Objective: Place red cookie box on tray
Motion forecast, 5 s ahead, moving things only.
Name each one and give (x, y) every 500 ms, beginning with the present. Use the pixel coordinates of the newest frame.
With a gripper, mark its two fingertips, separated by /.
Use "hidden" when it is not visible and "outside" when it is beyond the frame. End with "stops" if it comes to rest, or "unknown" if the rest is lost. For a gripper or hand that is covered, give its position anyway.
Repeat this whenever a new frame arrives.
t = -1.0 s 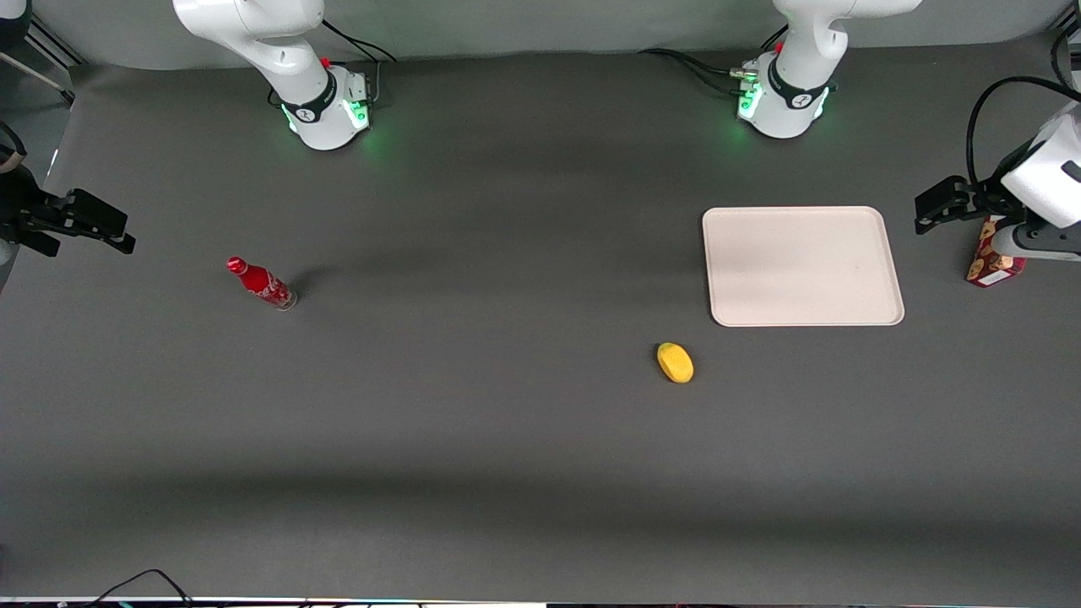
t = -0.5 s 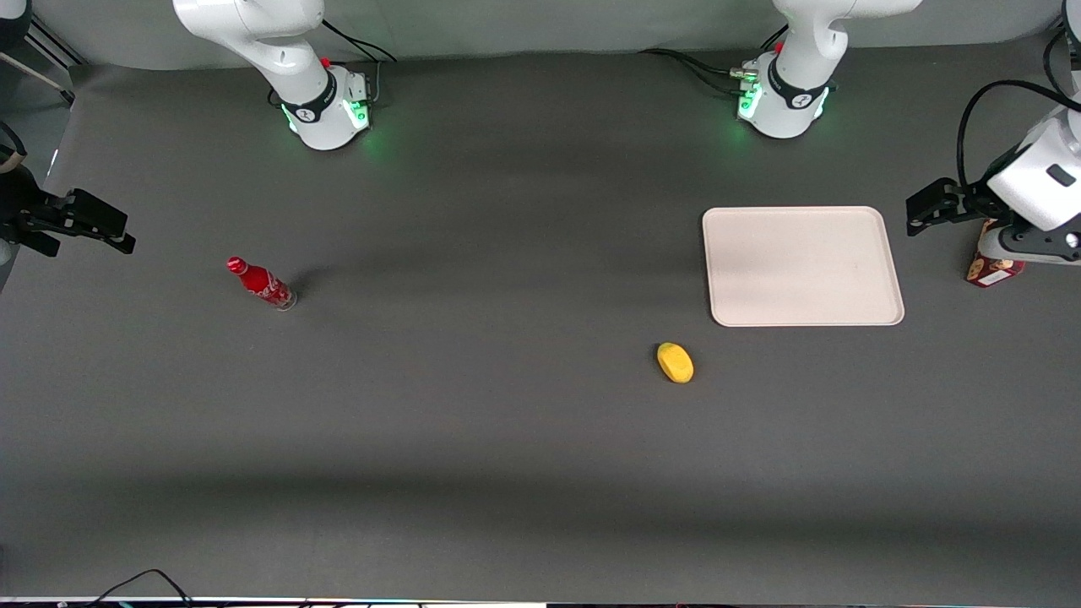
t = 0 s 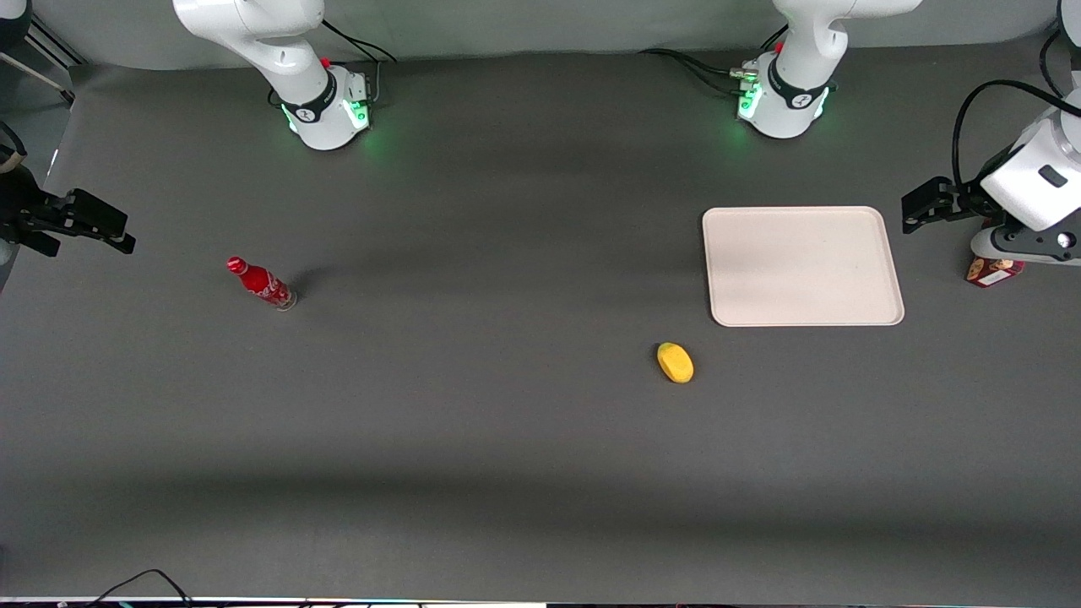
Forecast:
red cookie box: (1007, 230) (1007, 230) (1007, 230) (1007, 230) (1007, 230) (1007, 230) (1007, 230) (1006, 230) (1003, 230) (1027, 231) (1076, 225)
gripper: (908, 228)/(980, 234) (945, 228)/(1018, 232) (1009, 222)/outside outside (1074, 215)/outside (1035, 213)/outside (1007, 209)/(1053, 227) (981, 214)/(1026, 231) (989, 221)/(1012, 230) (1023, 229)/(1025, 230) outside

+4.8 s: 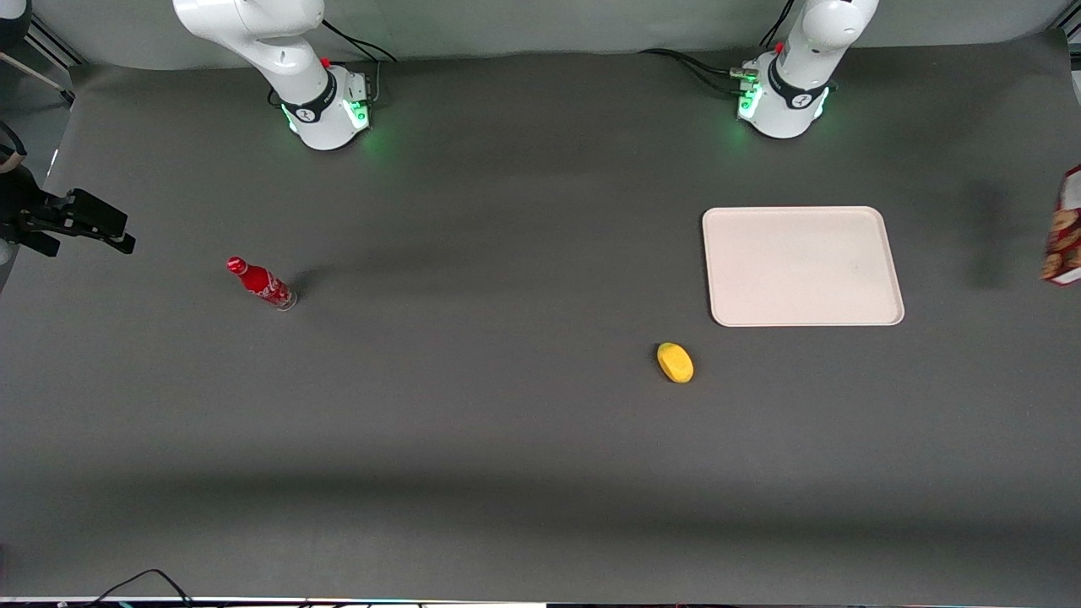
red cookie box: (1076, 225) hidden (1079, 208) (1011, 233) (950, 252) (923, 256) (902, 256) (890, 256) (881, 255) stops
gripper: outside outside outside (1001, 231)/(1004, 230) (945, 251)/(948, 251) (912, 254)/(915, 254) (895, 255)/(898, 255) (885, 253)/(887, 253) (878, 253)/(880, 253) (857, 257)/(882, 259) (870, 258)/(917, 262)

